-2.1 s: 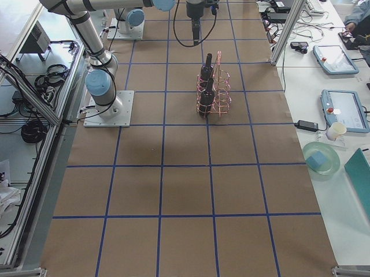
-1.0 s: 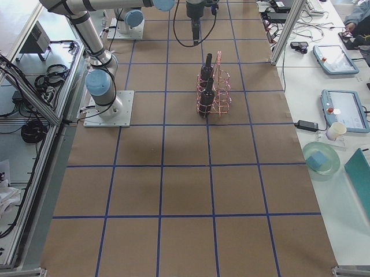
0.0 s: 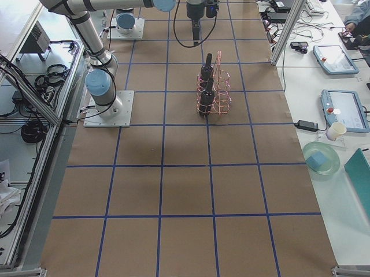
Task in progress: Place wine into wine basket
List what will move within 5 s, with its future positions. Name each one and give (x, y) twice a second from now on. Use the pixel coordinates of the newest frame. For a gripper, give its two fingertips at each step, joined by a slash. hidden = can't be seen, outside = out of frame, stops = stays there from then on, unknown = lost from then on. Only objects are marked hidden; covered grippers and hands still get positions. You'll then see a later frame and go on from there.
dark wine bottle: (210, 7) (200, 14) (190, 20) (183, 25) (180, 27) (178, 28) (178, 28) (178, 29) (177, 29) (175, 29) (173, 29)
robot's left gripper: outside (203, 0)/(203, 3) (192, 8)/(192, 10) (186, 11)/(186, 13) (184, 14)/(184, 16) (181, 15)/(181, 17) (182, 15)/(182, 17) (182, 16)/(181, 18) (184, 9)/(184, 16) outside/(190, 6) outside
robot's right gripper: (195, 35)/(196, 47) (195, 35)/(195, 47) (195, 35)/(195, 47) (195, 35)/(195, 47) (194, 36)/(195, 48) (194, 36)/(195, 47) (194, 36)/(195, 47) (194, 36)/(195, 47) (195, 36)/(196, 48) (193, 35)/(194, 47) (191, 26)/(191, 37)

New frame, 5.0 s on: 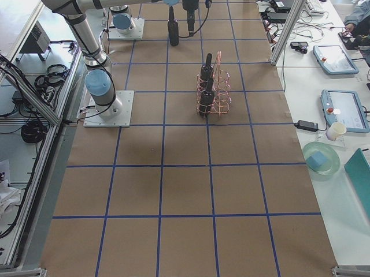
robot's right gripper: (191, 27)/(191, 38) (184, 14)/(181, 24) (178, 2)/(174, 11) (176, 1)/(172, 10) (178, 5)/(173, 14) (179, 9)/(174, 17) (178, 9)/(174, 18) (177, 10)/(174, 18) (176, 10)/(173, 18) stops

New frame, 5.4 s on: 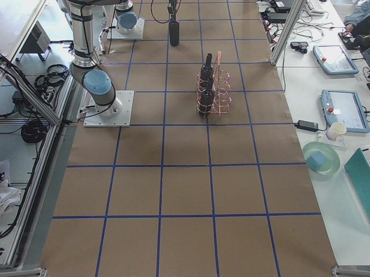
dark wine bottle: (174, 29) (174, 29) (175, 24) (176, 19) (181, 31) (185, 44) (190, 56) (202, 63) (207, 66) (211, 67) (210, 69)
robot's right gripper: (175, 13)/(173, 18) (174, 14)/(173, 17) (175, 10)/(173, 13) (177, 3)/(175, 7) (177, 8)/(176, 12) (184, 23)/(183, 27) (191, 37)/(191, 42) (204, 46)/(204, 50) (212, 52)/(212, 57) stops

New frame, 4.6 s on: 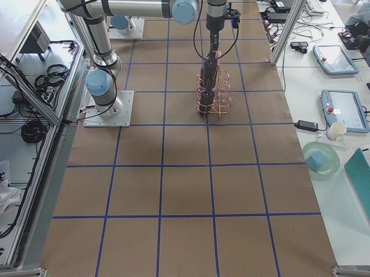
dark wine bottle: (211, 68) (210, 69) (209, 71) (209, 74) (208, 77) (208, 81) (208, 83) stops
robot's right gripper: (212, 52)/(213, 57) (212, 54)/(212, 58) (211, 55)/(211, 59) (209, 57)/(210, 62) (210, 61)/(210, 66) (210, 65)/(210, 70) (210, 68)/(210, 72) (209, 70)/(209, 74) (211, 61)/(211, 71) (206, 39)/(207, 50) (204, 32)/(205, 43)

